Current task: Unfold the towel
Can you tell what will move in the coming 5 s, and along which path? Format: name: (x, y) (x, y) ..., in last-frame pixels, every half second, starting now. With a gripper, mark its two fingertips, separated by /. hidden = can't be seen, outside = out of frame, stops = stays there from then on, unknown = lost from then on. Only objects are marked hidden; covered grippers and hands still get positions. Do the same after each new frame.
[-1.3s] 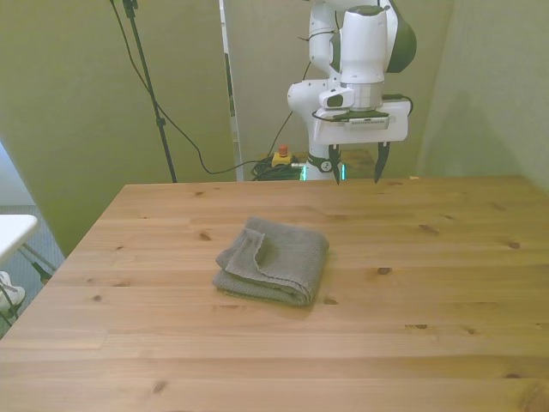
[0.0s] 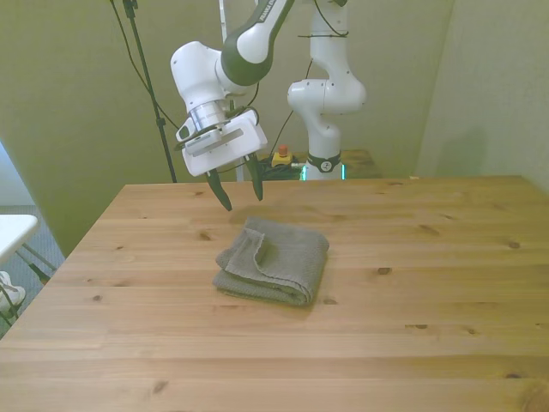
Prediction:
grey towel: (274, 262) (274, 262) (274, 262) (274, 262) (274, 262) (274, 261) (282, 258) (303, 255) (328, 251) (347, 248) (355, 254)
gripper: (231, 205)/(260, 196) (237, 222)/(263, 208) (243, 228)/(270, 211) (247, 228)/(269, 214) (254, 226)/(266, 219) (260, 220)/(260, 220) (296, 205)/(296, 205) (350, 188)/(350, 188) (384, 184)/(384, 184) (389, 178)/(389, 178) (388, 174)/(392, 171)

